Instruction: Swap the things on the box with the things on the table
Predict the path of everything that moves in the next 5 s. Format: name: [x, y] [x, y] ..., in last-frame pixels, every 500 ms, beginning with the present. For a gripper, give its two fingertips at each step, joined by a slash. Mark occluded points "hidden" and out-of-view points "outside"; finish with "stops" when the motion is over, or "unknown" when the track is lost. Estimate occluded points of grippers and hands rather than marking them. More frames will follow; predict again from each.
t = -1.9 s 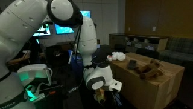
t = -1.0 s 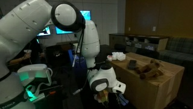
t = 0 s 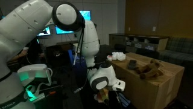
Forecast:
blue sponge: [123, 100] [123, 100] [123, 100] [123, 100] [122, 100] [122, 100] [121, 101] [115, 106] hidden hidden [107, 108]
gripper: [118, 104]/[118, 103] [116, 106]/[116, 105] [119, 102]/[117, 99] [126, 96]/[120, 89] [126, 98]/[120, 90] [125, 102]/[119, 93] [125, 103]/[119, 94] outside/[116, 101] outside/[109, 106] outside/[108, 106] outside/[113, 104]

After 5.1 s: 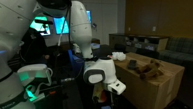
blue sponge: [107, 108] [107, 108] [107, 108] [107, 108] [107, 108] hidden hidden hidden hidden hidden [118, 94]
gripper: outside/[113, 104] outside/[110, 100] [102, 108]/[109, 100] outside/[109, 104] outside/[112, 108] outside outside outside outside outside [121, 101]/[122, 100]

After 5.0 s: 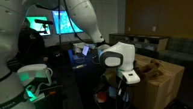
blue sponge: [118, 94] [121, 82] [126, 66] [128, 56] [134, 54] [141, 56] [148, 59] [152, 61] [150, 62] stops
gripper: [121, 101]/[122, 100] [126, 91]/[126, 90] [133, 71]/[132, 71] [133, 60]/[132, 59] [139, 57]/[138, 56] [146, 56]/[145, 56] [154, 60]/[153, 60] [161, 59]/[154, 59] [161, 54]/[150, 54] [152, 50]/[141, 51] [147, 51]/[135, 51]

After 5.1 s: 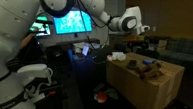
dark grey block: [132, 64] [132, 64] [132, 64] [132, 64] [132, 65] [133, 64] [133, 62] [128, 63] [122, 71] hidden hidden
gripper: [145, 53]/[133, 52] [140, 59]/[128, 58] [138, 63]/[126, 62] [138, 66]/[126, 65] [139, 68]/[127, 67] [137, 67]/[130, 67] [137, 64]/[130, 64] [133, 65]/[125, 64] [125, 79]/[116, 76] [116, 97]/[108, 93] outside/[113, 108]

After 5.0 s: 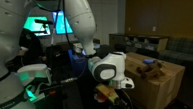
gripper: outside/[113, 108] outside outside outside/[122, 108] [123, 106]/[115, 98] [107, 93]/[101, 87] [100, 90]/[95, 84] [101, 93]/[97, 87] [101, 96]/[97, 90] [104, 98]/[100, 91] [105, 100]/[102, 95]

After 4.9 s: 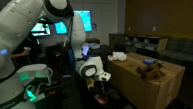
red plush radish with green leaves: [106, 97] [106, 97] [106, 96] [108, 86] [116, 69] [126, 49] [129, 48] [135, 56] [138, 59] [139, 61] [139, 61]
gripper: [105, 100]/[102, 94] [104, 99]/[103, 97] [103, 97]/[103, 96] [105, 88]/[105, 86] [116, 67]/[114, 67] [126, 48]/[124, 48] [129, 46]/[127, 46] [136, 56]/[134, 56] [142, 59]/[137, 58] [146, 48]/[135, 49] [135, 44]/[126, 45]

